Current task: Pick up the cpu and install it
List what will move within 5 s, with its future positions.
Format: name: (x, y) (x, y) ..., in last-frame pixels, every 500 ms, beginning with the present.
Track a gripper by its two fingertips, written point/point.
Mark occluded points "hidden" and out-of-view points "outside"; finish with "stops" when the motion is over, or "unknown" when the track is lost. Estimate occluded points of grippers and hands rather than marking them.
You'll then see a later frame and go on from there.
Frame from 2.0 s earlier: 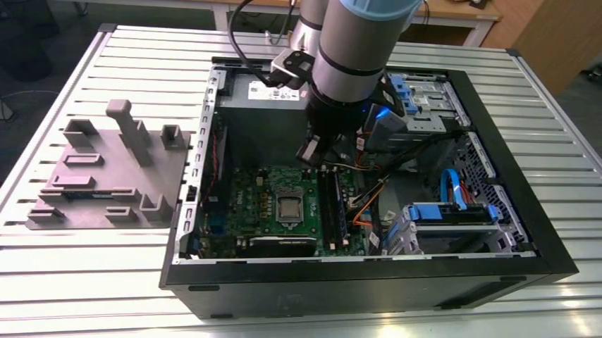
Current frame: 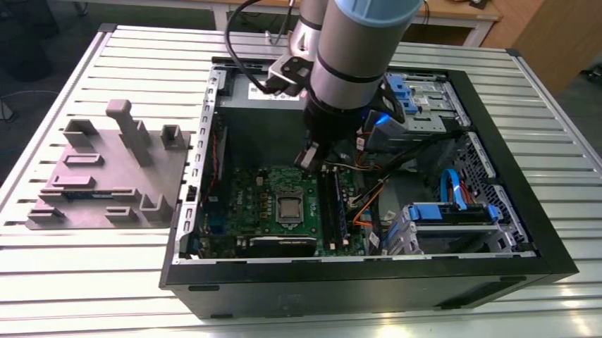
gripper: (316, 172)/(316, 172) (316, 173)/(316, 173) (316, 174)/(316, 174) (317, 175)/(317, 175) (316, 177)/(316, 178) (316, 180)/(316, 180) (316, 183)/(316, 183) stops

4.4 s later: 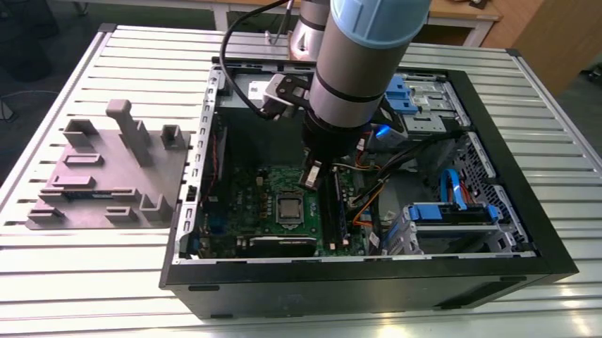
gripper: (315, 186)/(315, 186) (315, 186)/(315, 186) (315, 186)/(315, 186) (315, 186)/(315, 186) (314, 187)/(314, 187) (314, 188)/(314, 188) (313, 190)/(313, 190) (313, 193)/(313, 193) stops

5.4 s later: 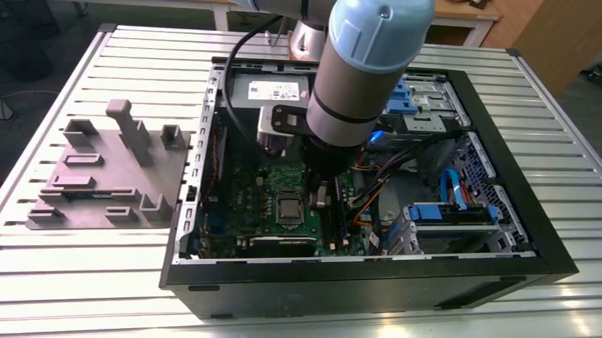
gripper: (312, 200)/(312, 200) (312, 204)/(312, 204) (312, 208)/(312, 208) (313, 209)/(313, 209) (313, 209)/(313, 209) (314, 210)/(314, 210) (314, 211)/(314, 211) stops

